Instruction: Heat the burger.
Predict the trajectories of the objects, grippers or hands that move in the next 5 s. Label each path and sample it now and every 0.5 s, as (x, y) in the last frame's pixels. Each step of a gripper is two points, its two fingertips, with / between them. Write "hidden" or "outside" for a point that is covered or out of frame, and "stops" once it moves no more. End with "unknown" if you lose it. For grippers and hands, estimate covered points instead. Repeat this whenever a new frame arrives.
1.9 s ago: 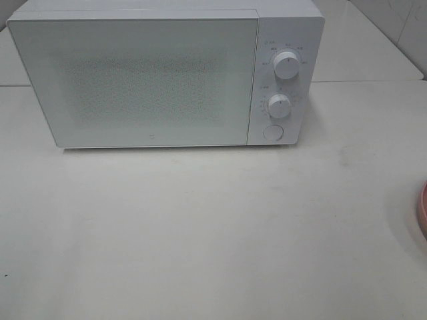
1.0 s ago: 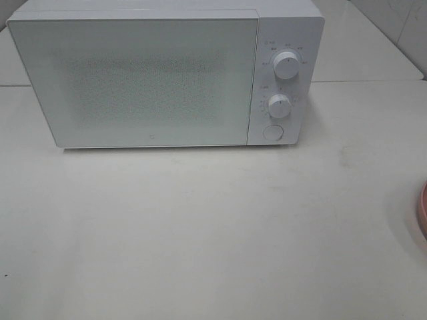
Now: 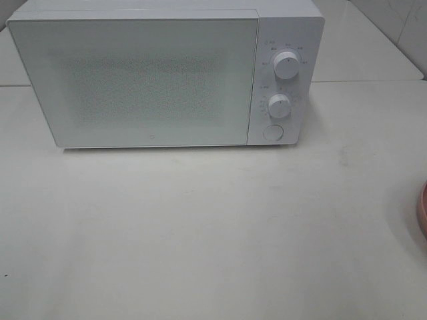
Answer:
black robot gripper: outside outside (403, 92)/(408, 89) (369, 88)/(374, 85) (343, 92)/(348, 89) (314, 116)/(319, 115) (291, 137)/(296, 136) (293, 144)/(297, 142) (294, 151)/(298, 149) (296, 157)/(299, 154) (292, 167)/(295, 163)

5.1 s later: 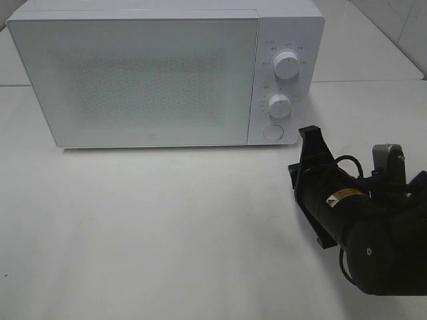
white microwave door: (143, 83) (143, 83) (143, 83) (143, 83) (143, 83) (143, 83) (142, 86) (137, 104) (97, 141) (73, 157) (73, 157)
black robot gripper: (291, 169)/(294, 165) (281, 147)/(284, 144) (277, 138)/(279, 135) (269, 136)/(272, 133) (272, 133)/(275, 131) (271, 133)/(274, 130) (269, 132)/(271, 129) (268, 130)/(271, 127) (268, 130)/(271, 127) (268, 131)/(271, 128) (279, 141)/(282, 138)

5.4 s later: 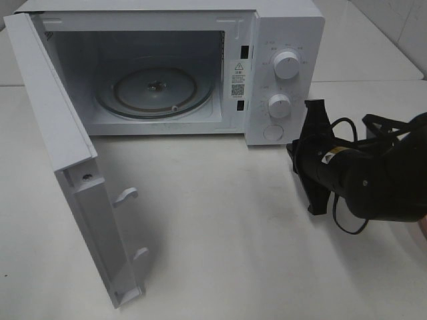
black robot gripper: (288, 149)/(291, 145) (294, 164)/(295, 154) (299, 180)/(299, 162) (311, 204)/(329, 189) (335, 220)/(369, 208) (378, 218)/(415, 200) (409, 217)/(426, 200) (426, 217)/(426, 201) (414, 229)/(426, 213) (404, 242)/(426, 225) (418, 242)/(426, 229)

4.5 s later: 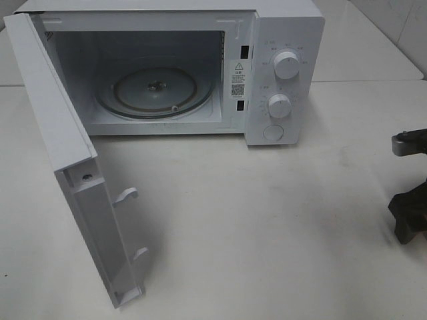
pink plate: (426, 212) hidden hidden hidden hidden hidden hidden (415, 181) (379, 179) (327, 177) (280, 173)
burger: hidden hidden hidden hidden hidden hidden hidden hidden hidden (313, 144) (261, 143)
black robot gripper: (404, 242)/(426, 225) (418, 242)/(426, 229) (425, 236)/(426, 227) (426, 227)/(426, 220) (426, 225)/(426, 219) (426, 216)/(426, 209) (420, 212)/(423, 204) (401, 214)/(406, 205) (368, 221)/(371, 211) (334, 225)/(335, 214) (304, 218)/(306, 208)

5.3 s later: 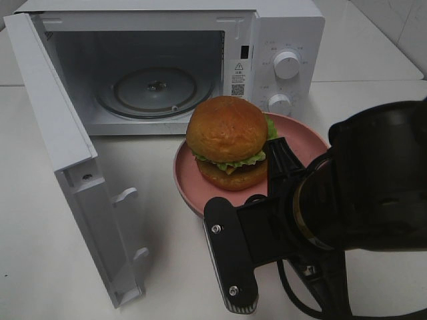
pink plate: (252, 170) (246, 156) (229, 156) (216, 151) (205, 141) (186, 130) (175, 123) (165, 111) (161, 102) (156, 92) (154, 87)
burger: (230, 143) (223, 130) (208, 130) (196, 125) (187, 115) (170, 105) (158, 100) (149, 89) (146, 82) (141, 72) (141, 68)
black robot gripper: (286, 215)/(288, 204) (279, 196)/(283, 186) (273, 190)/(278, 180) (263, 181)/(268, 171) (250, 169)/(255, 159) (226, 156)/(231, 147) (206, 148)/(210, 139) (190, 134)/(193, 126) (177, 125)/(179, 117) (163, 115)/(165, 107) (156, 111)/(158, 103)

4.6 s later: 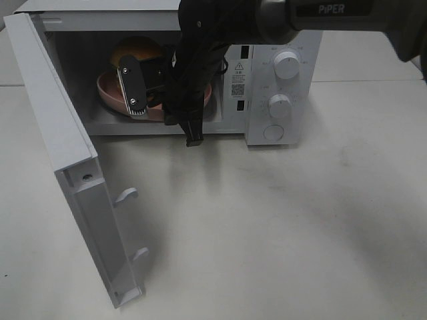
black robot gripper: (160, 113)/(162, 105) (155, 110)/(157, 102) (156, 112)/(163, 98) (157, 113)/(168, 94) (172, 116)/(183, 93) (198, 132)/(215, 114) (227, 153)/(252, 139) (264, 170)/(296, 153) (315, 182)/(351, 150) (355, 192)/(395, 147) outside

